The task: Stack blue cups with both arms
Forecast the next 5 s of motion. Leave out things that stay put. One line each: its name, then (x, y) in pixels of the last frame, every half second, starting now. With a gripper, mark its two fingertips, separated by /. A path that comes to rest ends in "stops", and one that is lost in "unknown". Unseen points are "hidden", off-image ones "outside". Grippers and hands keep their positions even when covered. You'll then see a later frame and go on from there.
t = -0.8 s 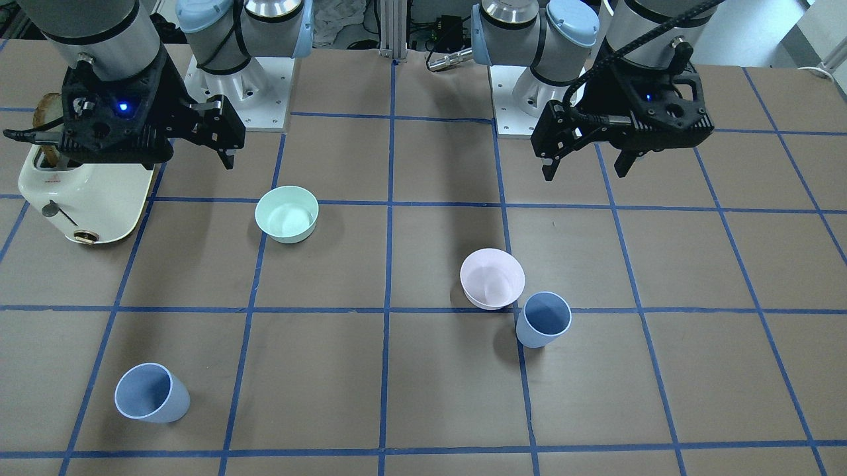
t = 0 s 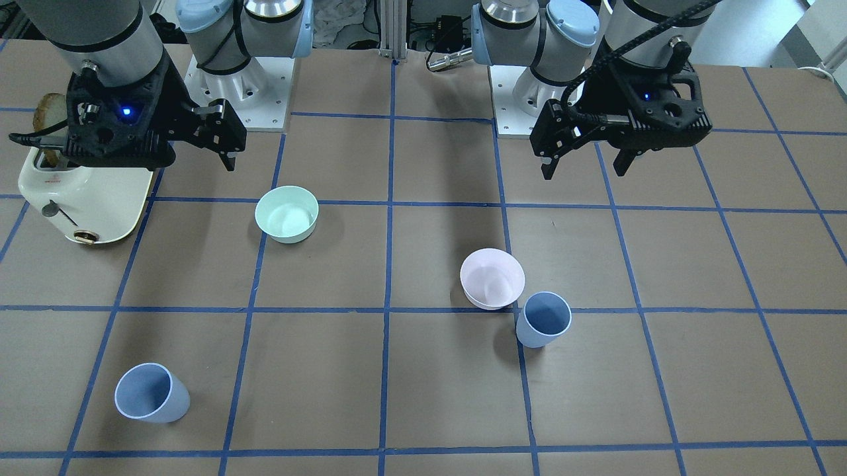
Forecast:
blue cup: (543, 320) (543, 320) (543, 320) (543, 320) (543, 320) (543, 320) hidden hidden hidden (392, 268) (392, 268)
blue cup: (152, 394) (152, 394) (152, 394) (152, 394) (152, 394) (152, 394) (152, 394) (152, 394) (152, 394) (152, 391) (152, 355)
robot's left gripper: (614, 173)/(548, 176) (609, 177)/(544, 179) (594, 200)/(532, 199) (574, 302)/(517, 295) (556, 323)/(504, 317) (535, 324)/(516, 322) (532, 334)/(529, 334) (483, 339)/(480, 339) (390, 280)/(388, 280) (371, 272)/(368, 272) (374, 271)/(370, 272)
robot's right gripper: (230, 166)/(159, 166) (228, 169)/(159, 163) (228, 171)/(159, 165) (161, 257)/(87, 255) (105, 372)/(27, 378) (141, 384)/(76, 390) (160, 372)/(100, 379) (163, 376)/(104, 382) (162, 377)/(105, 382) (152, 379)/(121, 382) (135, 377)/(131, 378)

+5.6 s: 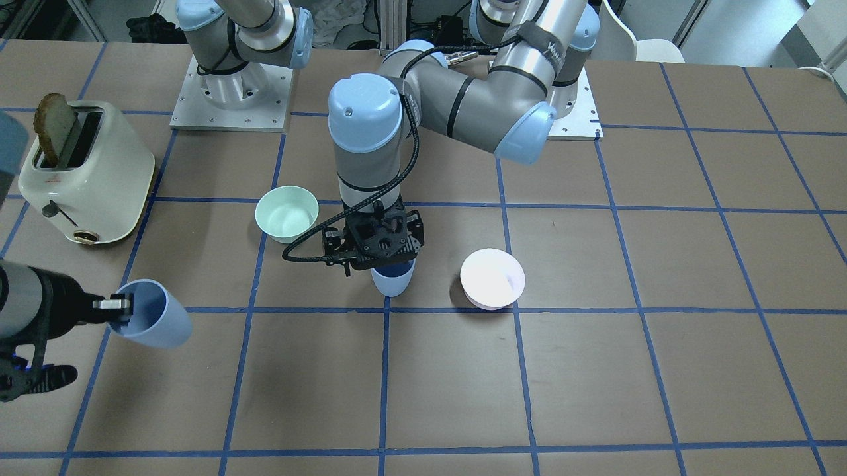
blue cup: (152, 313) (242, 249) (319, 210) (368, 221) (386, 231) (388, 240) (390, 249) stops
robot's left gripper: (400, 261)/(354, 272) (500, 199)/(439, 208) (566, 178)/(505, 179) (582, 196)/(519, 195) (585, 191)/(522, 190) (586, 190)/(522, 189) (586, 189)/(523, 188) (581, 190)/(519, 188) stops
robot's right gripper: (129, 318)/(125, 319) (179, 238)/(175, 238) (310, 203)/(306, 203) (353, 215)/(349, 215) (362, 224)/(358, 224) (363, 231)/(360, 231) (365, 239)/(362, 239) (376, 243)/(347, 244) (357, 239)/(297, 239) (279, 214)/(213, 211) (251, 182)/(182, 178)

